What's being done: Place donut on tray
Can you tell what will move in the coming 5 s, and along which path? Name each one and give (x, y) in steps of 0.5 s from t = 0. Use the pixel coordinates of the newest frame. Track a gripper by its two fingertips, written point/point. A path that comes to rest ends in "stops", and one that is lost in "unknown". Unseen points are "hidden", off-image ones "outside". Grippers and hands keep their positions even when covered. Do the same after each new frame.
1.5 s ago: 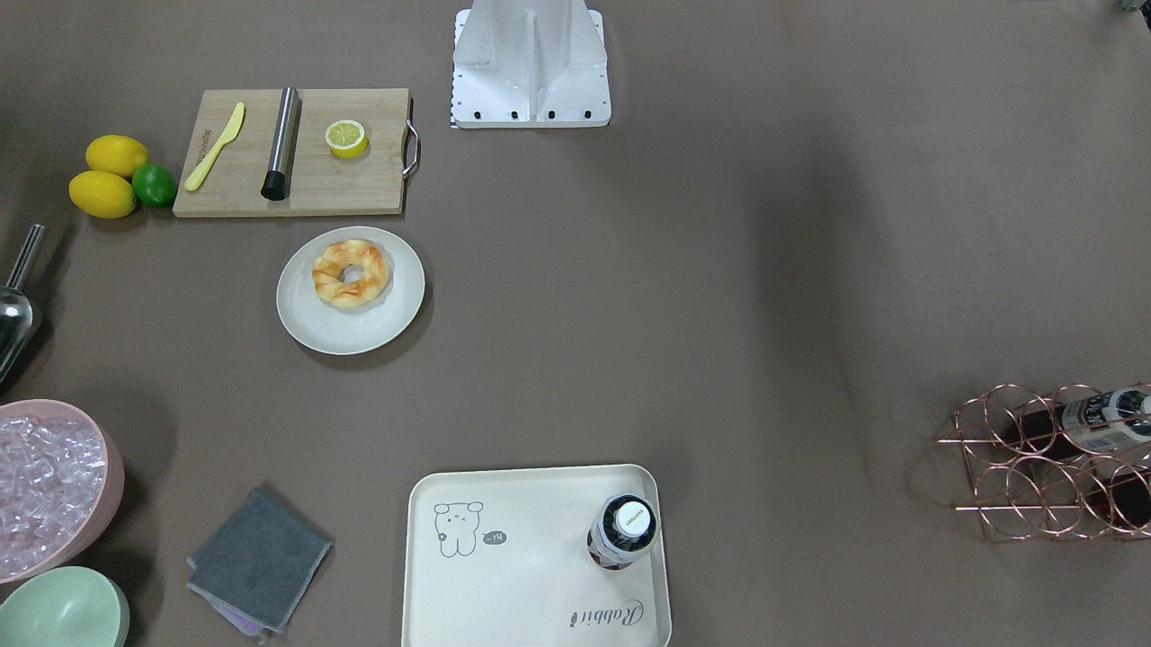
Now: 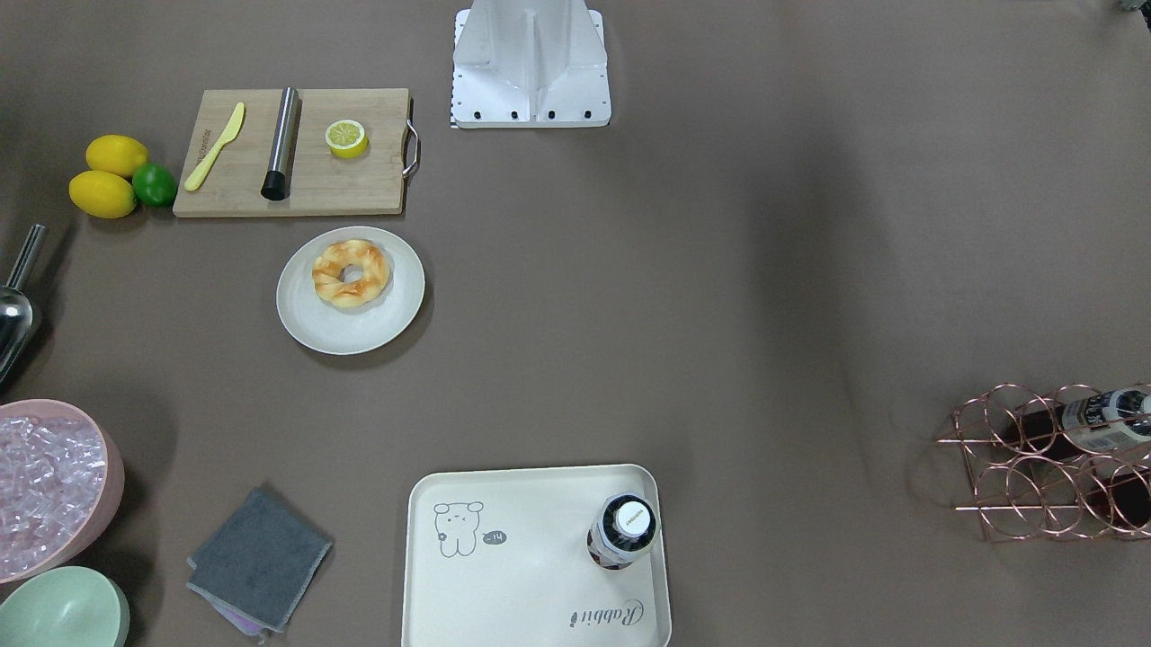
black robot gripper: outside outside outside outside outside outside outside outside (210, 229)/(216, 256) (282, 240)/(283, 264) (313, 247)/(311, 270)

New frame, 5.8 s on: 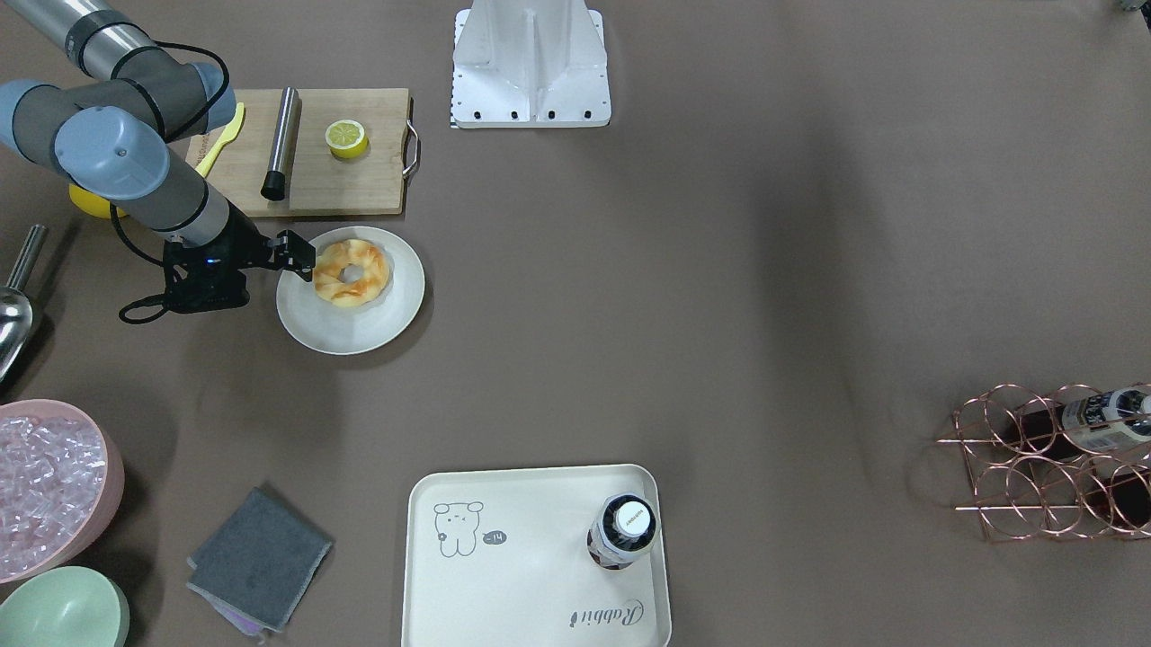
white round plate: (351, 289) (351, 289) (355, 289) (359, 288) (368, 296) (380, 308) (392, 324) (418, 399) (444, 474) (465, 512) (482, 531)
golden donut: (351, 273) (351, 273) (355, 272) (360, 272) (370, 279) (382, 289) (394, 304) (421, 375) (448, 446) (467, 483) (482, 502)
black robot gripper: (313, 255)/(311, 277) (315, 269)/(311, 290) (312, 267)/(309, 283) (308, 265)/(306, 273) (312, 268)/(310, 275) (317, 274)/(316, 281) (324, 285)/(324, 292) (353, 363)/(352, 370) (382, 442)/(381, 447) (405, 481)/(403, 487) (425, 500)/(423, 505)

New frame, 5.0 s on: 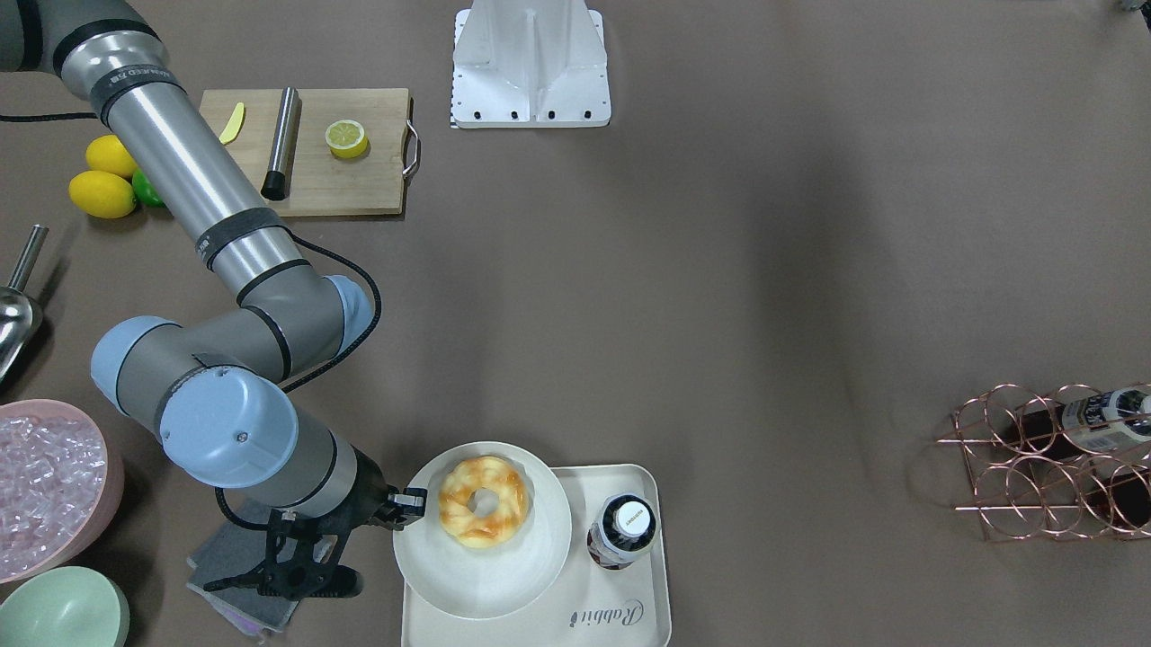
white round plate: (482, 530) (486, 543) (489, 554) stops
golden donut: (482, 501) (487, 514) (491, 525) (491, 529) stops
black robot gripper: (424, 500)/(423, 505) (430, 511)/(428, 516) (436, 522)/(434, 527) (440, 524)/(435, 531) (444, 527)/(436, 535) (405, 506)/(400, 517) (309, 452)/(313, 467) (213, 399)/(225, 418) (162, 370)/(178, 392) outside outside

